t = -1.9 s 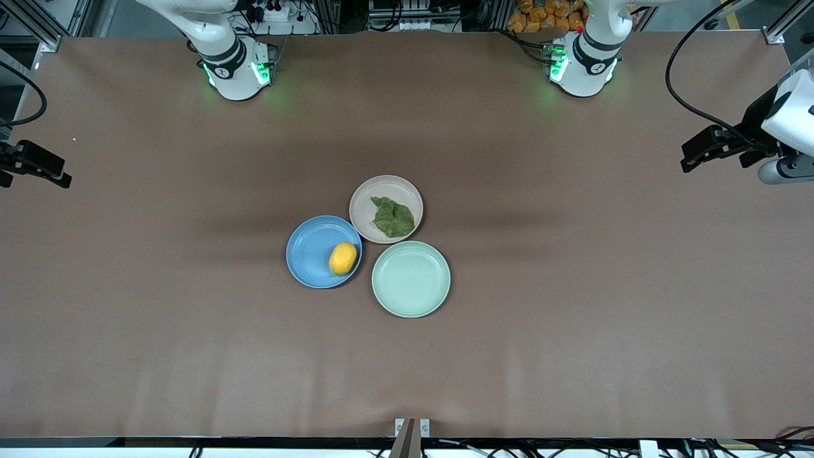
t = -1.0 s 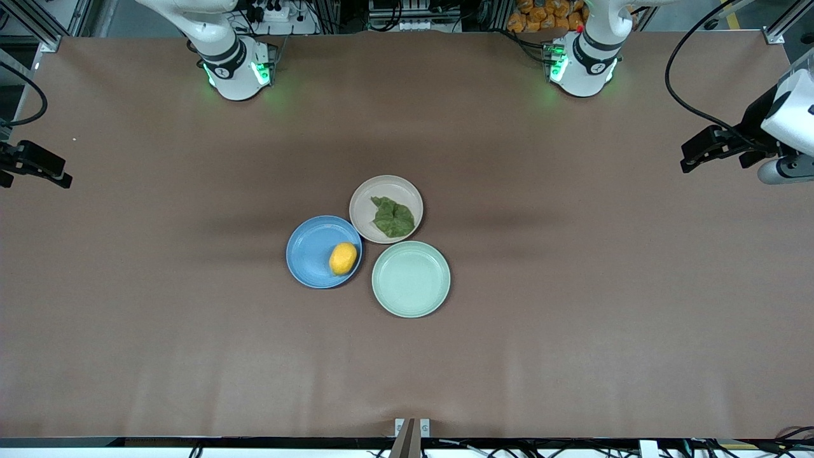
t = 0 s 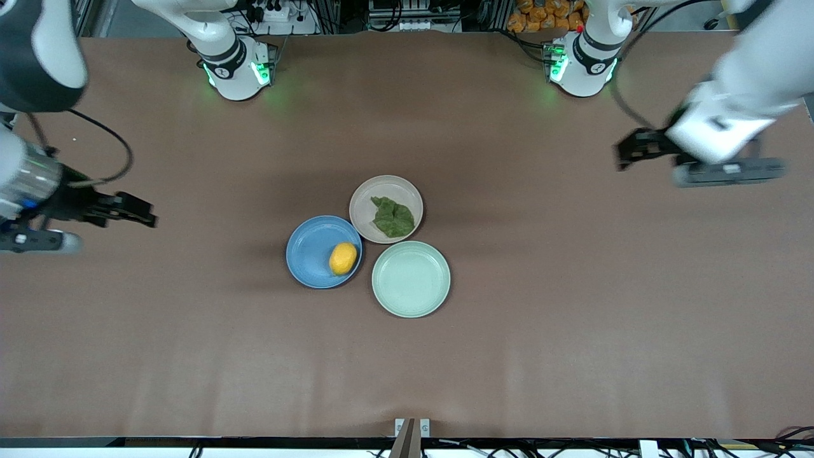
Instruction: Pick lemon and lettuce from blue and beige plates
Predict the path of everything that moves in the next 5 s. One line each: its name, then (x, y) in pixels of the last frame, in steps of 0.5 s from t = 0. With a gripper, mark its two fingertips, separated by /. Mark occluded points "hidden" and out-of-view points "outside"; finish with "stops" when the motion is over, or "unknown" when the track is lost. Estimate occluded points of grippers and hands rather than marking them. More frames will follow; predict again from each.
yellow lemon: (342, 258) (342, 258) (342, 258) (342, 258) (342, 258) (342, 258) (342, 258) (342, 258) (339, 258) (311, 258) (265, 256)
robot's left gripper: (621, 167)/(672, 164) (513, 180)/(558, 176) (468, 191)/(508, 182) (444, 194)/(481, 184) (416, 196)/(449, 185) (391, 193)/(422, 182) (384, 197)/(412, 186) (387, 217)/(411, 202) (384, 222)/(407, 207) (385, 223)/(403, 211) (389, 222)/(400, 214)
robot's right gripper: (108, 222)/(153, 222) (207, 228)/(246, 242) (292, 248)/(322, 269) (314, 251)/(341, 271) (318, 252)/(345, 272) (325, 251)/(352, 270) (326, 251)/(352, 270) (330, 254)/(349, 267) (331, 255)/(349, 267) (289, 264)/(311, 272) (189, 271)/(210, 275)

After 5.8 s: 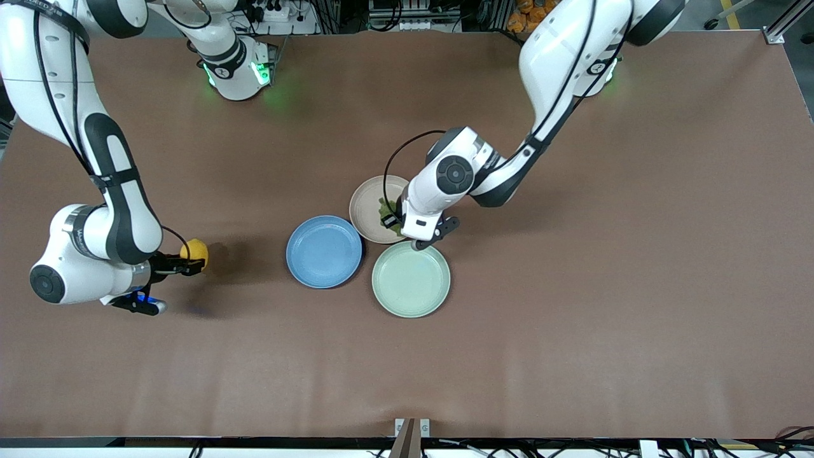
green lettuce leaf: (398, 218) (489, 217) (562, 217) (588, 218) (591, 227) (577, 246) stops
robot's left gripper: (394, 220)/(395, 219) (464, 210)/(465, 210) (574, 222)/(575, 221) (593, 224)/(594, 224) (595, 228)/(601, 226) (595, 242)/(633, 236) (624, 246)/(670, 243) (659, 225)/(711, 219) (682, 197)/(735, 192) (693, 179)/(748, 173) (695, 175)/(751, 171)
robot's right gripper: (182, 258)/(201, 262) (176, 258)/(204, 264) (160, 266)/(192, 271) (115, 264)/(156, 267) (67, 226)/(114, 228) (58, 205)/(109, 206) (42, 194)/(95, 197) (37, 193)/(94, 196) (41, 192)/(95, 196) (41, 190)/(94, 194) (49, 188)/(100, 192)

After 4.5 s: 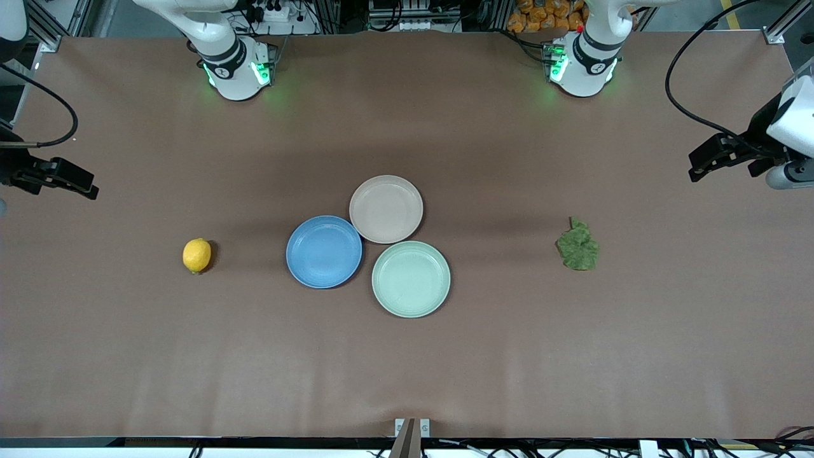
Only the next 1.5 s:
robot's left gripper: (693, 178)/(748, 173) (695, 175)/(751, 171) (688, 174)/(744, 171) (673, 171)/(727, 171)

